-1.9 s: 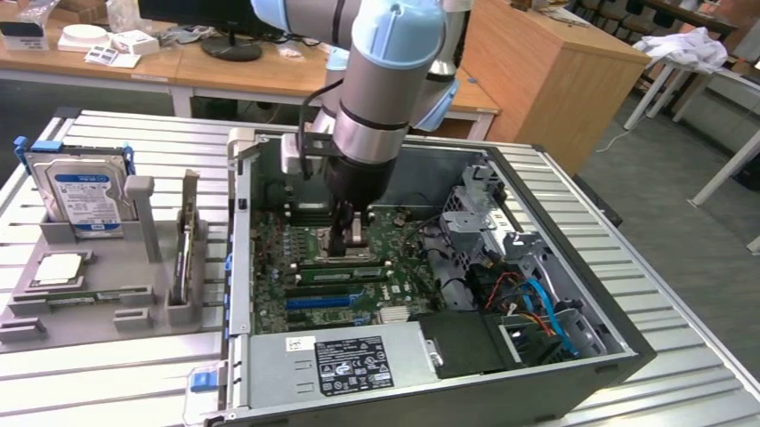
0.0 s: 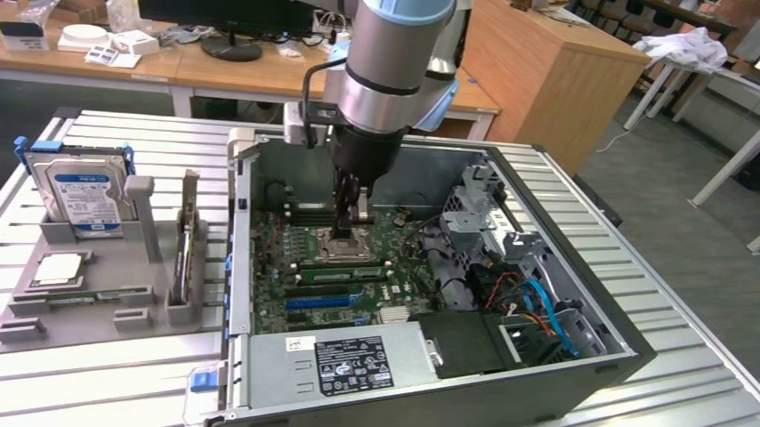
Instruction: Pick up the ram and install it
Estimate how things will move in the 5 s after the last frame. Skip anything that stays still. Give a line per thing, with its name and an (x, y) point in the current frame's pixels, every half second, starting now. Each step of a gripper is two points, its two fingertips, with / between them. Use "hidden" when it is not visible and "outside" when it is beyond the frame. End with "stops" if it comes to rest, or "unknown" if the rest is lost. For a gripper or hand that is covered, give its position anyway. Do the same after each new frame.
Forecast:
gripper: (339, 235)/(339, 235) (341, 229)/(341, 230) (341, 225)/(342, 226) (342, 221)/(342, 222) (343, 217)/(343, 218) (344, 215)/(344, 215) (344, 215)/(344, 215) (347, 215)/(347, 215) (352, 215)/(352, 215) (357, 215)/(357, 216) (361, 215)/(361, 216)

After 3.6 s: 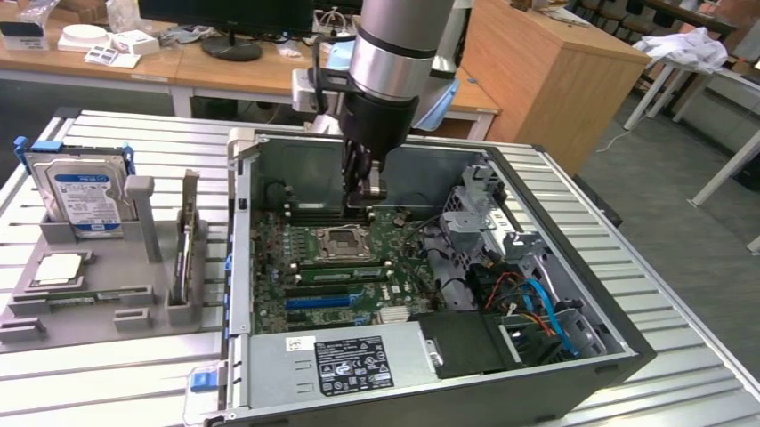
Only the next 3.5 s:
gripper: (348, 215)/(348, 215) (353, 215)/(353, 215) (358, 215)/(358, 216) (362, 215)/(362, 216) (366, 215)/(366, 216) stops

